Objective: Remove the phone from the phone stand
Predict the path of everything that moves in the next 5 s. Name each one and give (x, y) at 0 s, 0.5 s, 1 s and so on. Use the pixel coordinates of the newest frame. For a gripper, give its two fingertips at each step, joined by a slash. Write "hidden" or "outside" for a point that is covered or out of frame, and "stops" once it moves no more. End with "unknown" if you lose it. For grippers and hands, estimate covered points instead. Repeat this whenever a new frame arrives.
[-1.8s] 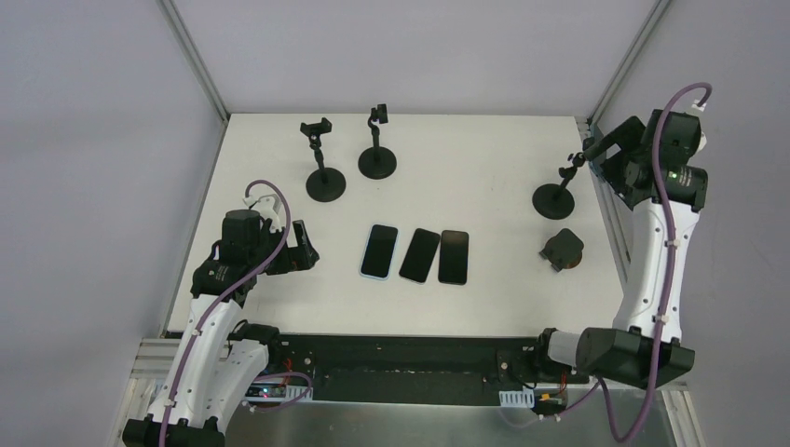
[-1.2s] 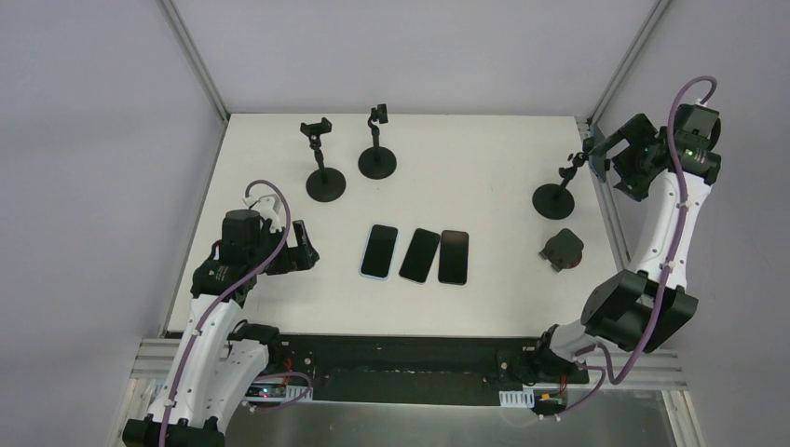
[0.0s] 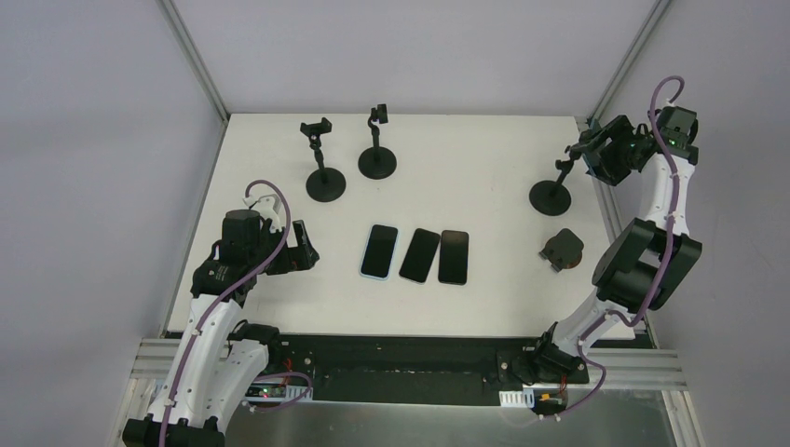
black phone stand with round base: (558, 183) (531, 185) (492, 197) (465, 221) (428, 255) (391, 288) (391, 293) stops
phone in blue case: (592, 149) (558, 148) (512, 154) (477, 180) (428, 215) (380, 249) stops
robot's left gripper: (285, 257)/(318, 254) (285, 257)/(318, 254) (265, 253)/(300, 244) (272, 253)/(305, 241) (281, 250)/(312, 242) (285, 250)/(316, 244) (290, 248)/(320, 244) (304, 248)/(334, 248) (330, 243)/(355, 254) (360, 254)/(372, 288) (384, 255)/(395, 293)
robot's right gripper: (574, 149)/(588, 169) (539, 150)/(557, 168) (498, 167)/(519, 179) (467, 216)/(489, 222) (419, 274)/(445, 270) (384, 272)/(410, 273) (384, 276)/(409, 281) (391, 271)/(418, 279) (401, 260)/(433, 269) (427, 251)/(457, 258) (434, 255)/(463, 263)

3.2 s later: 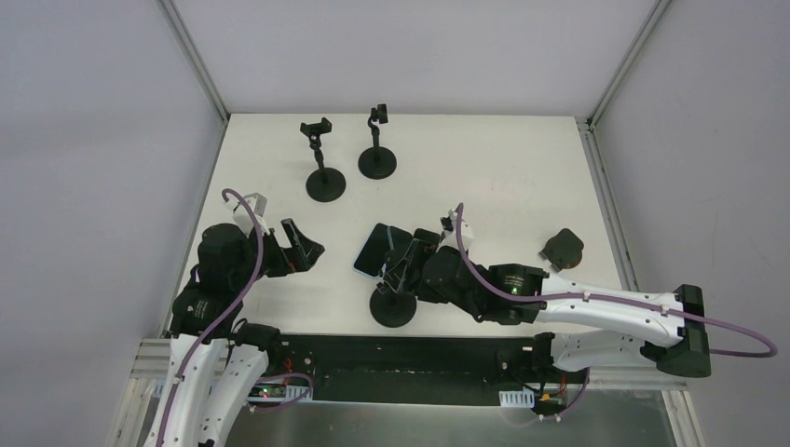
robot's left gripper: (292, 249)/(323, 245) (316, 245)/(345, 249) (342, 246)/(362, 268) (375, 264)/(383, 303) (386, 248)/(398, 286) (394, 247)/(405, 281) (398, 247)/(409, 279) (404, 241)/(415, 272) (410, 252)/(414, 265) stops
robot's right gripper: (388, 275)/(413, 281) (392, 266)/(422, 275) (414, 256)/(444, 263) (432, 251)/(461, 258) (435, 255)/(464, 263) (434, 255)/(463, 263) (433, 257)/(462, 265) (432, 258)/(462, 266) (433, 259)/(462, 267) (438, 243)/(469, 256) (450, 153)/(475, 185)

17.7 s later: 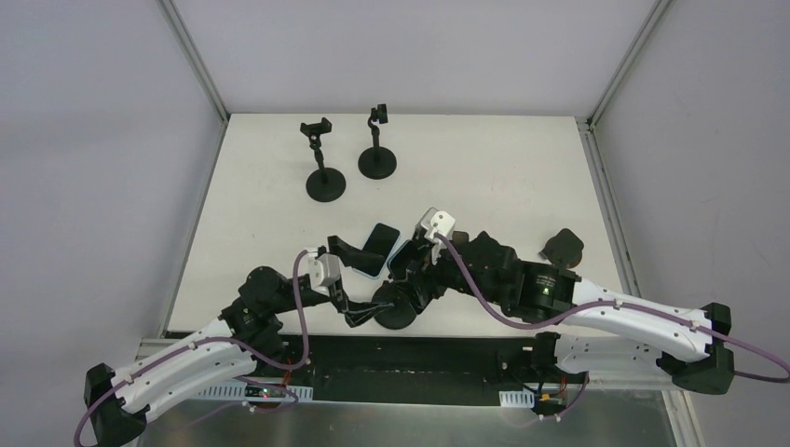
robot's left gripper: (384, 257)/(393, 299) (374, 250)/(391, 283) (385, 259)/(397, 292) (392, 258)/(405, 290) (395, 252)/(411, 282) (395, 254)/(411, 284) (394, 256)/(409, 288) (401, 257)/(414, 282) (405, 257)/(416, 278) (402, 254)/(417, 286) (403, 255)/(418, 287)
robot's right gripper: (394, 279)/(411, 254) (397, 264)/(422, 248) (393, 262)/(418, 249) (392, 262)/(416, 249) (389, 255)/(415, 245) stops

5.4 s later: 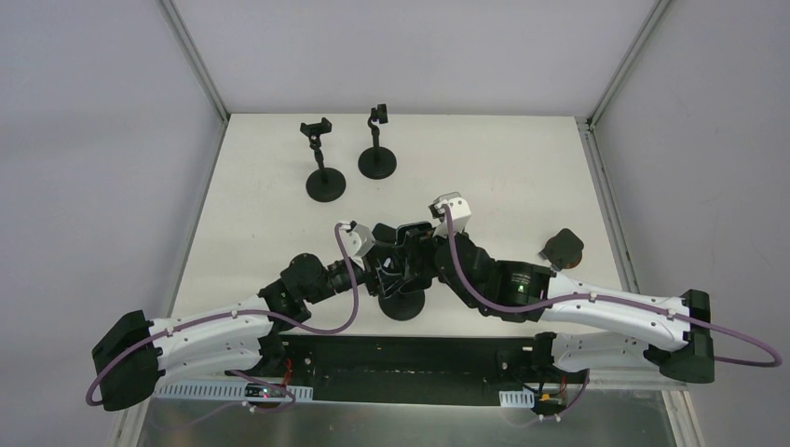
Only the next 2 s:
phone in blue case: (413, 245) (408, 249) (403, 253) (397, 257) (392, 261)
robot's left gripper: (408, 257)/(417, 275) (405, 256)/(416, 277) (400, 259)/(411, 280) (398, 260)/(413, 294) (392, 266)/(404, 301)
robot's right gripper: (395, 248)/(423, 239) (387, 255)/(413, 239) (381, 257)/(407, 241) (378, 257)/(406, 242) (371, 269)/(396, 249)

